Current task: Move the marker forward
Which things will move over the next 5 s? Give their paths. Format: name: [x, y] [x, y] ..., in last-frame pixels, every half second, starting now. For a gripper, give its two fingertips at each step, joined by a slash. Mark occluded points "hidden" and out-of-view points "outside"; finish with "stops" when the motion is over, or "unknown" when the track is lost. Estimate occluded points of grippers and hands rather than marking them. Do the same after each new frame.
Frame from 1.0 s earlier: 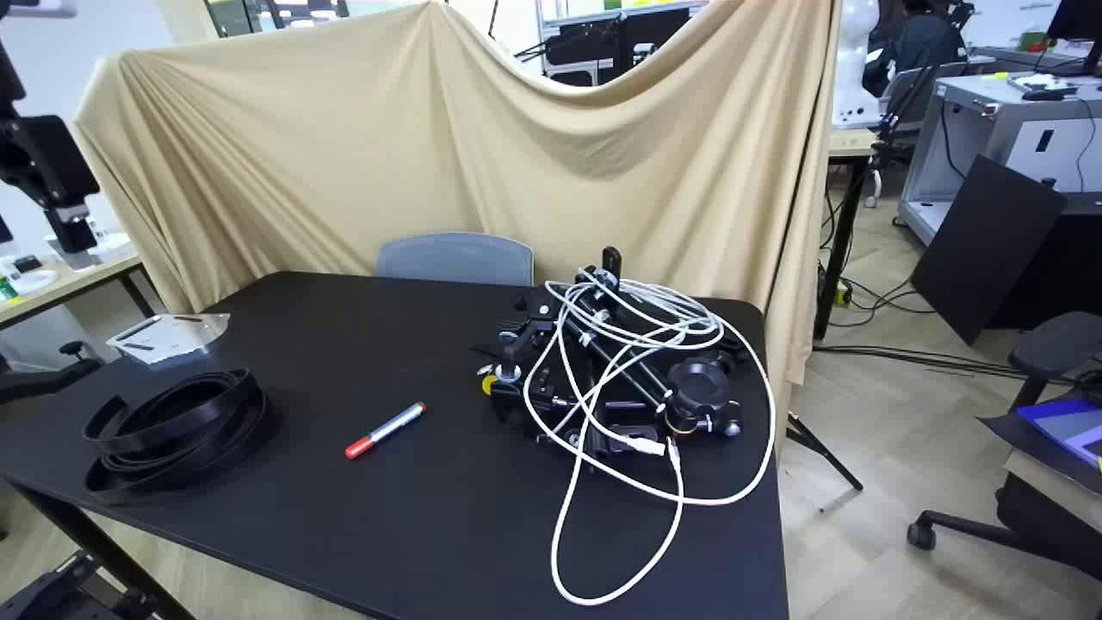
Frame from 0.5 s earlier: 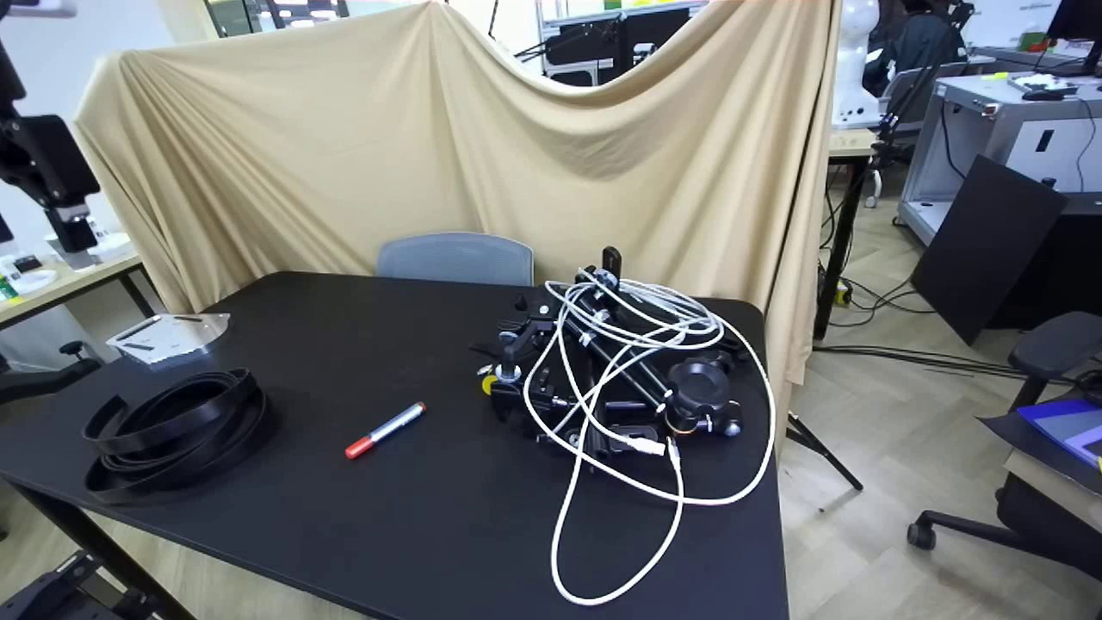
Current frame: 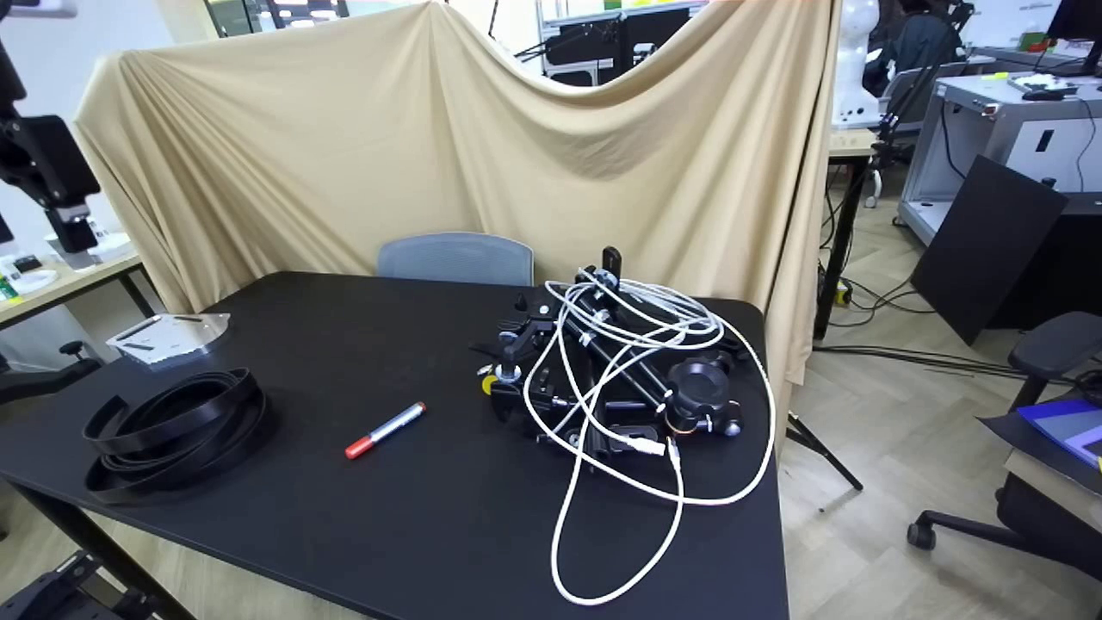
marker with red cap: [386, 429] [386, 429] [386, 429] [386, 429] [386, 429] [386, 429] [386, 429] [386, 429] [386, 429] [389, 430] [392, 394]
gripper: [82, 247]/[4, 241] [188, 269]/[123, 259] [298, 293]/[254, 276] [342, 361]/[312, 335] [346, 390]/[319, 362] [358, 414]/[330, 385] [375, 434]/[348, 407] [387, 448]/[360, 421] [392, 449]/[379, 434] [391, 440]/[385, 434] [398, 410]/[391, 405]

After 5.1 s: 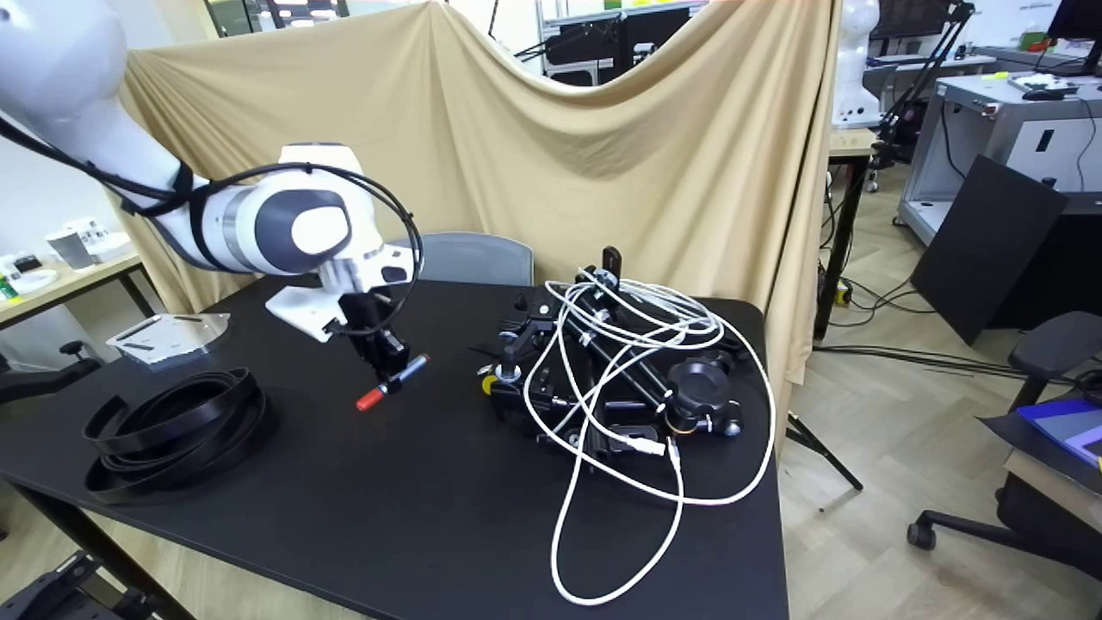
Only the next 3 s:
marker with red cap: [393, 382] [391, 343] [404, 349] [415, 363] stops
gripper: [396, 391]/[389, 387] [389, 342]/[382, 339] [412, 356]/[404, 354] [422, 372]/[414, 370] [426, 377]/[413, 374] [440, 361]/[411, 354] [432, 352]/[398, 341]

